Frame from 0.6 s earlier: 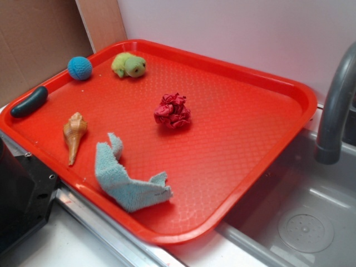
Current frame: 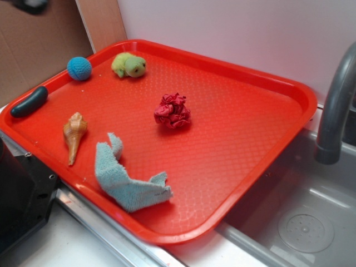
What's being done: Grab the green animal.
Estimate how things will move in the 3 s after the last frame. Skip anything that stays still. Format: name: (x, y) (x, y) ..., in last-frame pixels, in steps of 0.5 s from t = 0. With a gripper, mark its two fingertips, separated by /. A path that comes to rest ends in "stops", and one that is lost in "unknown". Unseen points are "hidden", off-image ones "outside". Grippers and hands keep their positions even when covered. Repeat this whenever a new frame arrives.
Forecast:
green plush turtle: (128, 65) (128, 65) (128, 65) (128, 67) (115, 73) (79, 55) hidden
robot's right gripper: (12, 9)/(40, 18) (76, 34)/(114, 37) (92, 60)/(128, 51) (107, 68)/(141, 59) (95, 96)/(128, 91) (60, 82)/(88, 84) outside

